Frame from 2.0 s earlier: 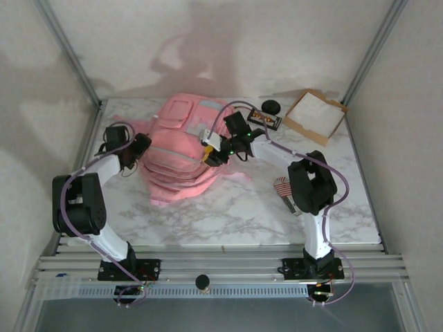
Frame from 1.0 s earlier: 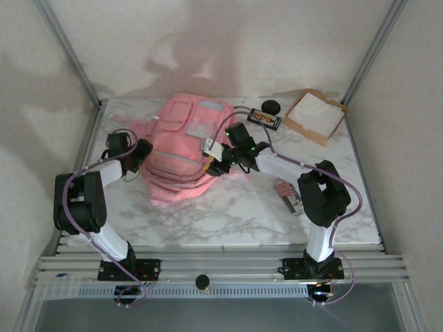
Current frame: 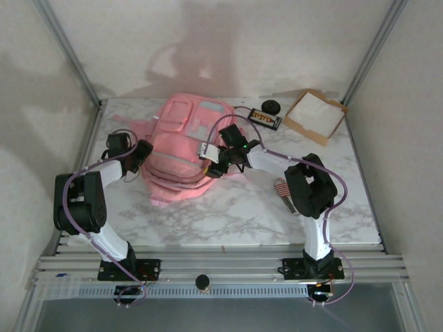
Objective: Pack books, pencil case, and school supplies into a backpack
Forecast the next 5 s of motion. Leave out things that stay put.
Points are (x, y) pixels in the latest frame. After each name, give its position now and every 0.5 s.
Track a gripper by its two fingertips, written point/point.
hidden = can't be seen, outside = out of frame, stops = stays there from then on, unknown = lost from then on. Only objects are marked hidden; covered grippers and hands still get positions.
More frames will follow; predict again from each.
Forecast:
pink backpack: (188, 147) (189, 149) (190, 150) (192, 151) (195, 154) (199, 156) (202, 155) stops
robot's left gripper: (145, 158)/(155, 146) (146, 158)/(155, 146) (149, 160)/(156, 151) (152, 164)/(158, 157) (162, 173)/(165, 170) (172, 178)/(174, 177) (181, 179)/(183, 177) (176, 168)/(183, 165) (192, 170)/(201, 169) (188, 169)/(197, 169) (189, 173)/(199, 174)
robot's right gripper: (206, 171)/(207, 159) (204, 169)/(206, 161) (205, 172)/(205, 172) (208, 177)/(208, 177) (212, 182)/(212, 182) (210, 185)/(210, 185) (190, 188)/(190, 188) (212, 175)/(221, 167) (223, 167)/(235, 173) (219, 159)/(228, 164) (222, 158)/(223, 159)

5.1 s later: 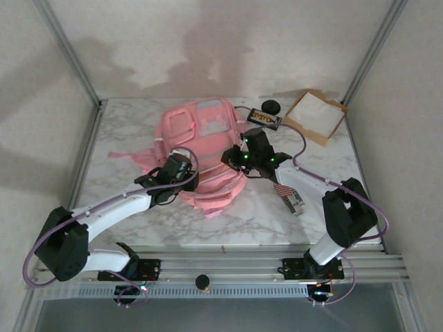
robot's left gripper: (191, 175)/(200, 176) (191, 178)/(202, 180) (189, 178)/(199, 180) (189, 174)/(199, 176) (192, 174)/(201, 175) (197, 171)/(207, 172) (202, 169)/(207, 170) (204, 168)/(204, 168) (197, 172)/(198, 172) (199, 171)/(208, 172) (209, 167)/(216, 168)
robot's right gripper: (222, 158)/(223, 158) (218, 153)/(226, 157) (219, 149)/(231, 153) (218, 144)/(223, 147) (218, 141)/(218, 141) (218, 140)/(218, 140) (219, 140)/(219, 140) (218, 139)/(219, 139) stops

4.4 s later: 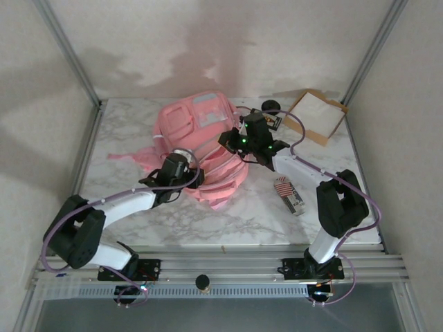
pink backpack: (203, 146) (203, 145) (204, 144) (204, 144) (203, 144) (203, 143) (203, 143) (203, 142) (203, 142) (205, 142) (212, 143)
robot's left gripper: (197, 171)/(207, 173) (208, 167)/(216, 169) (212, 164)/(214, 164) (205, 167)/(205, 167) (180, 167)/(180, 167) (178, 155)/(178, 155) (170, 148)/(183, 148) (193, 149)/(211, 160) (201, 143)/(204, 145) (205, 143)/(206, 143) (231, 151)/(231, 151)
robot's right gripper: (219, 139)/(219, 139) (220, 136)/(220, 136) (219, 136)/(220, 136) (219, 136)/(219, 136) (221, 137)/(221, 137) (222, 136)/(222, 137) (222, 135)/(222, 135) (221, 134)/(221, 134) (222, 134)/(222, 134) (235, 124)/(247, 131) (286, 165)/(305, 178)

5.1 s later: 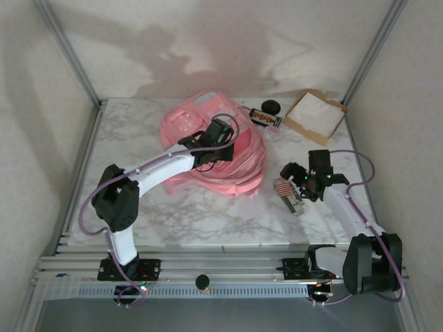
flag-patterned pencil case: (289, 196) (284, 196) (281, 196) (279, 194) (258, 165) (235, 148) (231, 148) (227, 150) (230, 143) hidden hidden
robot's left gripper: (234, 150)/(235, 150) (235, 149)/(236, 149) (235, 150)/(235, 150) (234, 149)/(234, 149) (232, 146)/(233, 146) (229, 142)/(230, 142) (228, 141)/(228, 141) (229, 142)/(230, 142) (229, 142)/(229, 142) (211, 147)/(220, 145) (188, 144)/(196, 139)
robot's right gripper: (286, 173)/(305, 188) (270, 190)/(290, 202) (268, 197)/(288, 206) (274, 199)/(286, 204) (248, 163)/(261, 167) (230, 150)/(242, 153) (226, 148)/(240, 153) (226, 150)/(231, 154) (219, 147)/(224, 152) (238, 158)/(249, 163) (199, 175)/(208, 177)

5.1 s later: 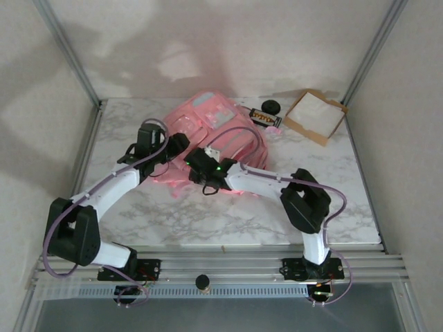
pink backpack: (215, 143) (215, 143) (215, 143) (215, 143) (215, 143) (217, 142) (215, 142) (212, 142) (200, 142) stops
robot's left gripper: (185, 145)/(193, 140) (183, 147)/(190, 142) (182, 151)/(190, 145) (194, 156)/(201, 149) (207, 157)/(211, 151) (212, 154)/(213, 152) (212, 153)/(212, 153) (205, 152)/(205, 152) (169, 137)/(174, 132) (176, 161)/(180, 151) (181, 165)/(184, 157)
robot's right gripper: (196, 172)/(204, 174) (201, 168)/(208, 170) (207, 169)/(207, 169) (204, 168)/(205, 168) (209, 169)/(209, 169) (211, 169)/(211, 169) (221, 171)/(221, 171) (239, 164)/(239, 164) (196, 166)/(196, 166) (193, 172)/(193, 172) (192, 171)/(192, 171)

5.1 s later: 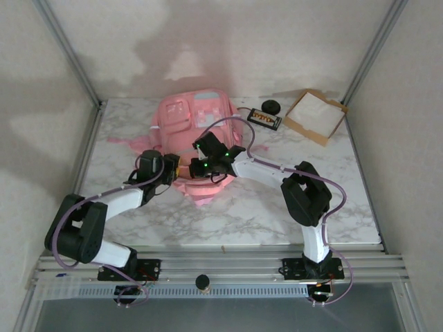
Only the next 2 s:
robot's left gripper: (183, 165)/(184, 158) (183, 161)/(183, 161) (180, 159)/(180, 159) (177, 159)/(182, 151) (106, 157)/(127, 142)
robot's right gripper: (192, 172)/(192, 172) (208, 169)/(208, 169) (232, 147)/(232, 147) (237, 133)/(242, 133) (300, 147)/(324, 153)

